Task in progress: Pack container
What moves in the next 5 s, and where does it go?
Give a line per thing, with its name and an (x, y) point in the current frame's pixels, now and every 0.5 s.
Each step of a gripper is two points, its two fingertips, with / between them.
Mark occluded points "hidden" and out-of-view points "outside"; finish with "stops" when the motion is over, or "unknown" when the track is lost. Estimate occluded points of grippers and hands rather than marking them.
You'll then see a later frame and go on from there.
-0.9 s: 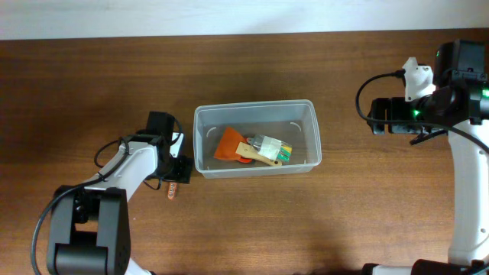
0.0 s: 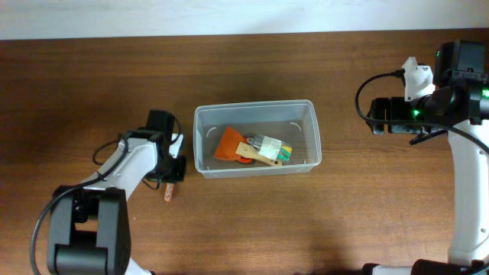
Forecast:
orange socket rail: (171, 181) (170, 110) hidden (229, 141) (223, 134) stops
robot's left gripper: (170, 177)/(175, 177) (190, 101)/(195, 104) (240, 131)/(242, 135) (231, 131)/(241, 153) (208, 71)/(236, 99) (111, 71)/(154, 80) (97, 135)/(144, 134) (91, 163)/(140, 158) (96, 171)/(143, 166) (108, 202)/(152, 199) (109, 207)/(153, 204)
robot's right gripper: (368, 120)/(409, 120) (368, 120)/(409, 120) (368, 120)/(409, 120) (368, 120)/(409, 120) (379, 49)/(424, 45) (382, 76)/(427, 71) (356, 153)/(401, 142) (349, 201)/(393, 186) (349, 200)/(393, 185) (351, 204)/(395, 190) (360, 212)/(409, 199)

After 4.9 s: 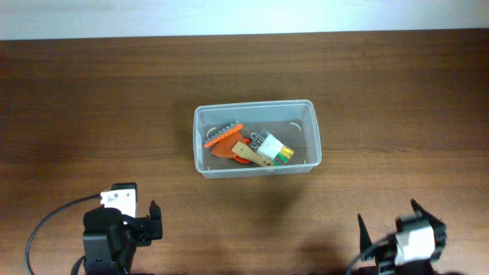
robot's left gripper: (109, 207)/(153, 204) (109, 207)/(153, 204) (109, 208)/(153, 204) (109, 208)/(153, 204) (109, 208)/(153, 204) (122, 202)/(166, 204) (129, 167)/(173, 170) (123, 175)/(165, 173) stops
robot's right gripper: (360, 215)/(409, 201) (346, 170)/(393, 160) (341, 170)/(383, 165) stops

